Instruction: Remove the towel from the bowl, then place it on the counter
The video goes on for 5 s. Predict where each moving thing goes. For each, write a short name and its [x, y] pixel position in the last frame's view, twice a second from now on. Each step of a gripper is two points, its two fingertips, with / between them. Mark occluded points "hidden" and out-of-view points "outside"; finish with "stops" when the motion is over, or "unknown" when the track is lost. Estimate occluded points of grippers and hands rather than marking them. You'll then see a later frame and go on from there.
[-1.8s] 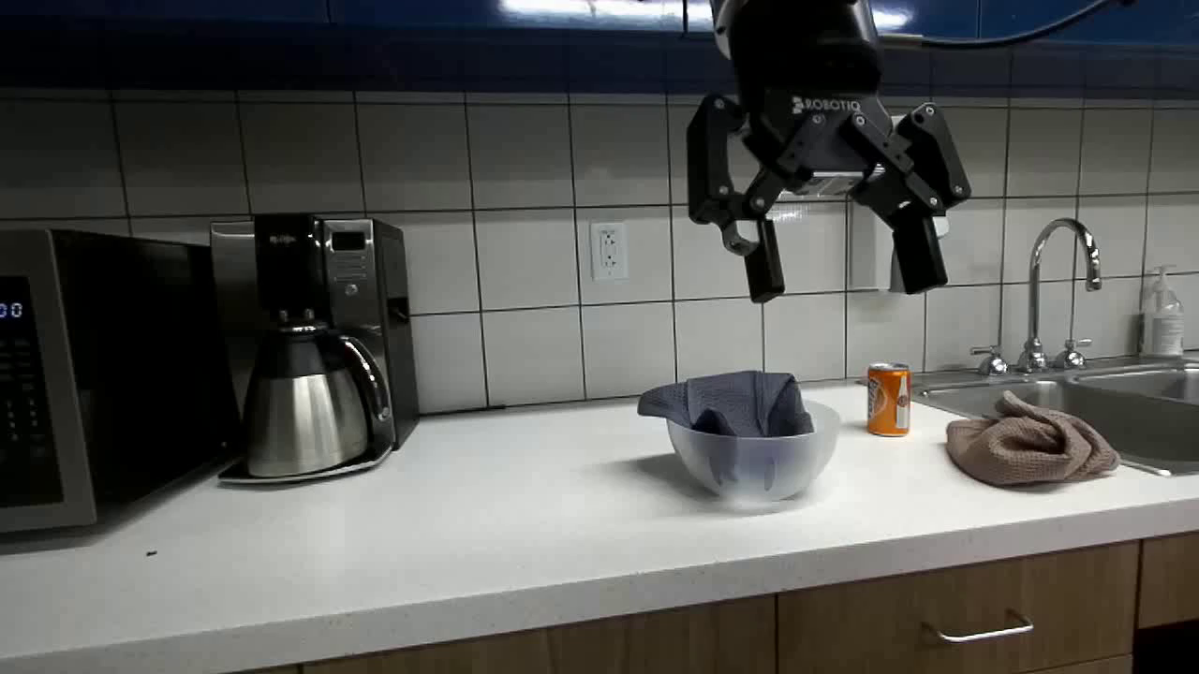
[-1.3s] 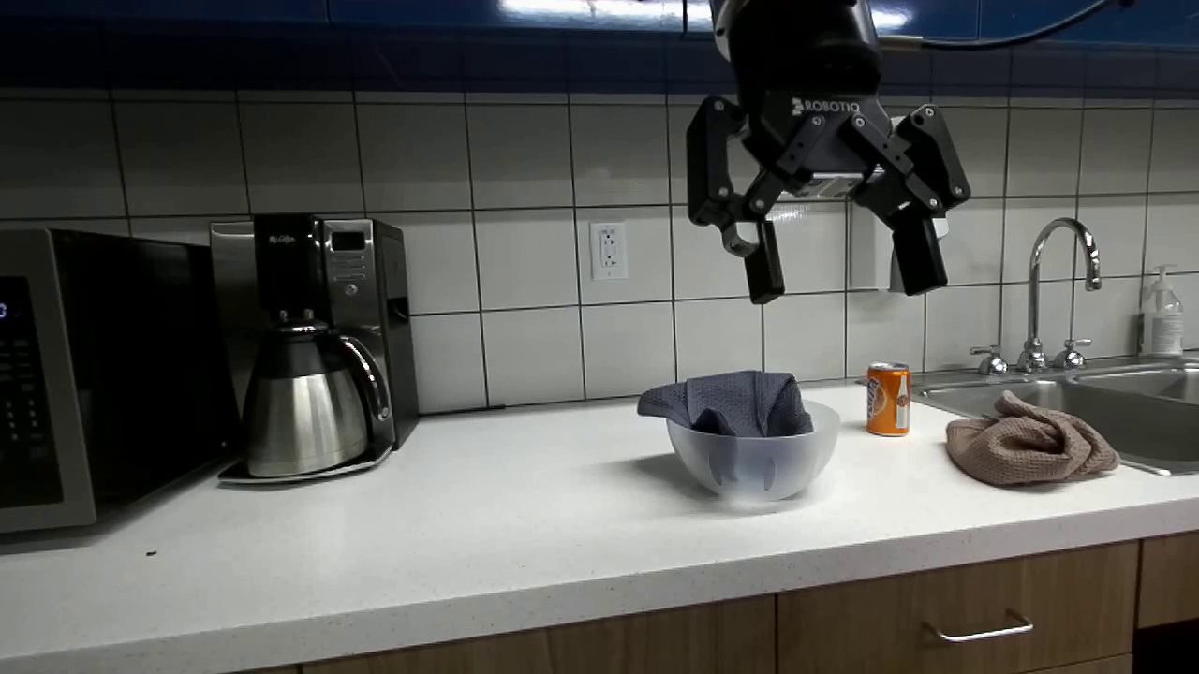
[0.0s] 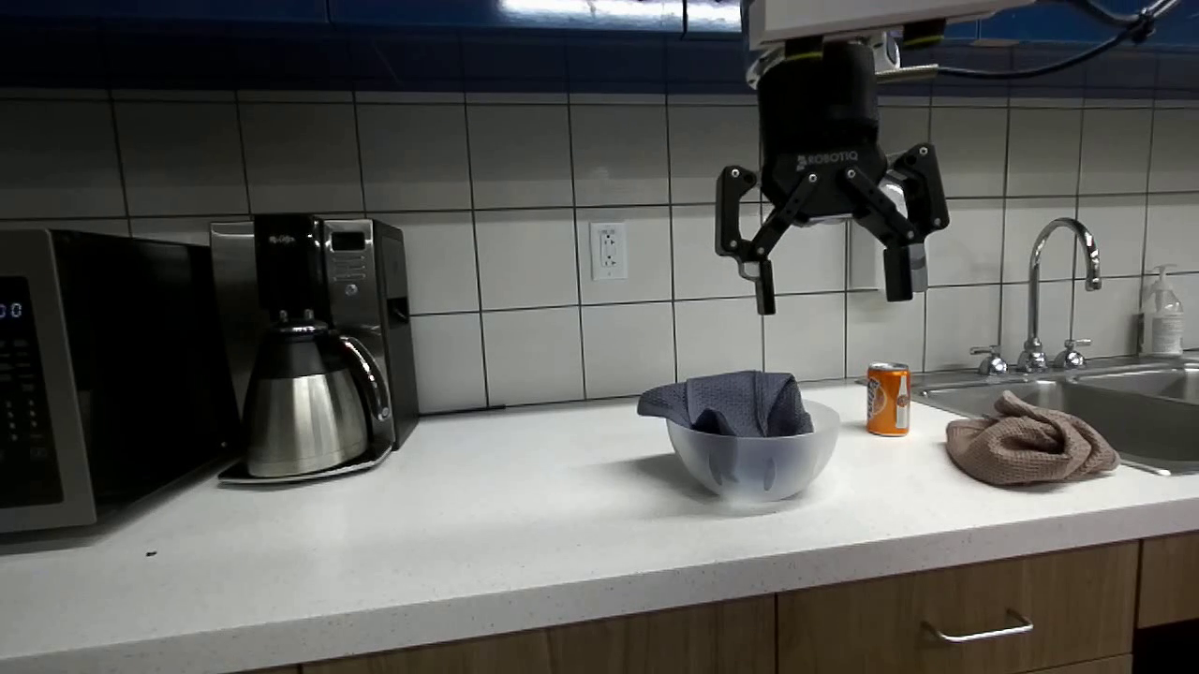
gripper: [890, 299]/[772, 311] [908, 299]/[801, 314] [889, 316]/[793, 327] [853, 337]/[766, 342] [834, 366]/[754, 366] [818, 394]/[741, 390] [802, 414]/[728, 407] [791, 436]/[720, 421] [781, 444]/[722, 431] [749, 442]/[730, 437] [735, 435]/[734, 434]

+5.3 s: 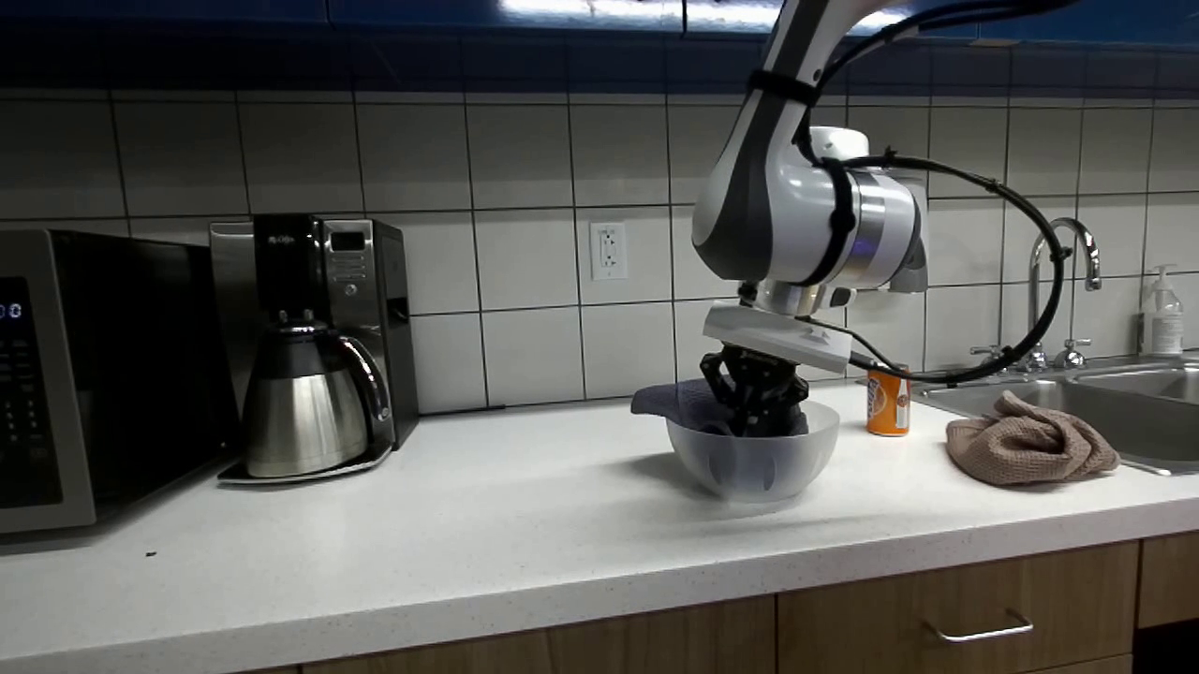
dark blue-gray towel: [734, 431] [731, 418] [731, 403] [731, 379] [726, 345] [706, 300] [678, 265] [649, 260] [608, 288] [584, 335] [576, 388]
gripper: [736, 433]/[735, 433] [725, 386]/[723, 385] [724, 347]/[722, 346] [726, 293]/[724, 292] [719, 229]/[718, 229] [695, 177]/[694, 176] [673, 131]/[672, 130] [635, 120]/[633, 119] [594, 148]/[592, 148] [570, 210]/[568, 209] [561, 267]/[559, 266]

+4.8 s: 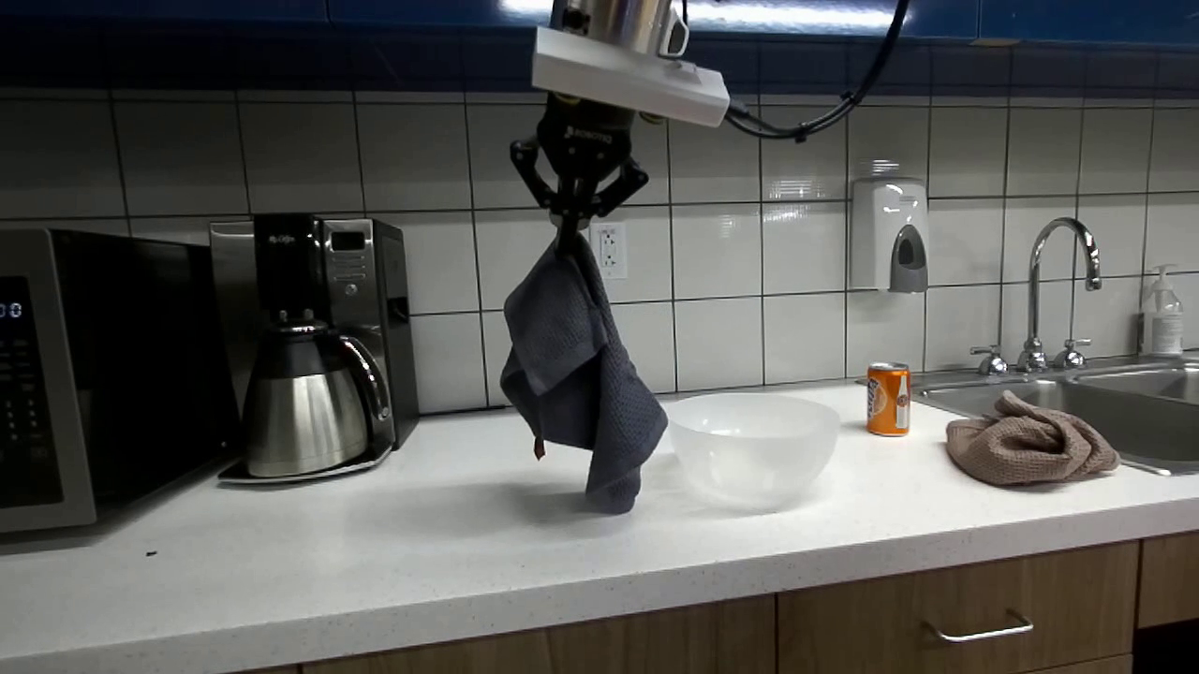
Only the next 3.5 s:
dark blue-gray towel: [581, 365] [568, 421] [569, 458] [570, 474] [570, 483] stops
gripper: [564, 244]/[562, 244] [558, 300]/[556, 299] [568, 371]/[567, 371] [594, 413]/[561, 412] [614, 389]/[533, 386] [602, 335]/[512, 331] [593, 268]/[491, 266] [595, 202]/[471, 205]

